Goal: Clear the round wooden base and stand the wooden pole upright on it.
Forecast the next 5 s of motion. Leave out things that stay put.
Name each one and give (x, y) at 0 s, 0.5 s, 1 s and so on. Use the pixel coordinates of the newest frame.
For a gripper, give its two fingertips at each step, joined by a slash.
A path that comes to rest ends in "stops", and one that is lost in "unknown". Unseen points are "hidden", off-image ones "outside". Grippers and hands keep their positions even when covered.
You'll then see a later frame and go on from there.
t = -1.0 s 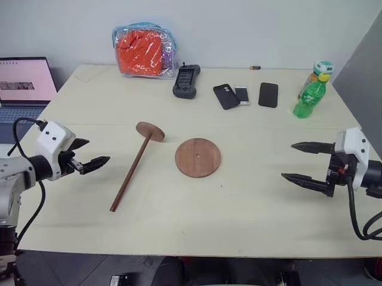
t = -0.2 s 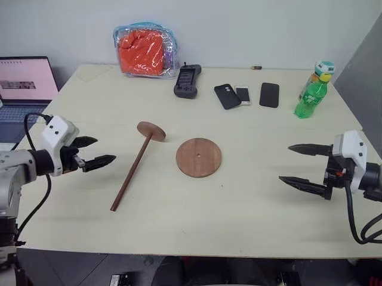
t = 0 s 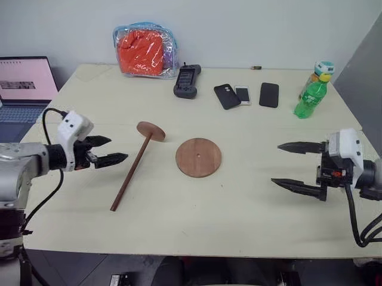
wooden pole with round disc top: (137, 160) (137, 160) (135, 160) (131, 159) (156, 126) (187, 85) (198, 98) (203, 102) (204, 102) (201, 102) (200, 102)
left gripper: (112, 140)/(128, 155) (134, 143)/(152, 153) (141, 143)/(157, 150) (142, 141)/(151, 145) (165, 107)/(173, 110) (193, 64)/(201, 67) (205, 77)/(212, 79) (210, 82)/(216, 83) (212, 81)/(217, 82) (208, 80)/(213, 82) (206, 82)/(212, 83)
right gripper: (277, 147)/(271, 179) (245, 150)/(244, 187) (243, 151)/(242, 188) (243, 153)/(242, 189) (250, 152)/(244, 186) (259, 150)/(247, 181) (256, 157)/(243, 187) (254, 161)/(241, 191) (253, 165)/(239, 194) stops

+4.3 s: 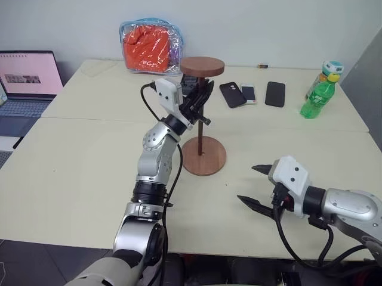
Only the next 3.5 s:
wooden pole with round disc top: (201, 101) (200, 102) (199, 103) (200, 105) (199, 108) (196, 109) (196, 110) (193, 110)
left gripper: (208, 80)/(214, 81) (207, 81)/(212, 82) (205, 83)/(211, 84) (205, 85)/(212, 86) (204, 88)/(212, 90) (201, 90)/(208, 91) (202, 100)/(213, 106) (199, 119)/(211, 134)
right gripper: (251, 167)/(237, 195) (253, 166)/(237, 192) (255, 164)/(238, 189) (256, 163)/(238, 187) (256, 164)/(239, 188) (255, 163)/(238, 189) (254, 162)/(238, 188) (255, 160)/(239, 186)

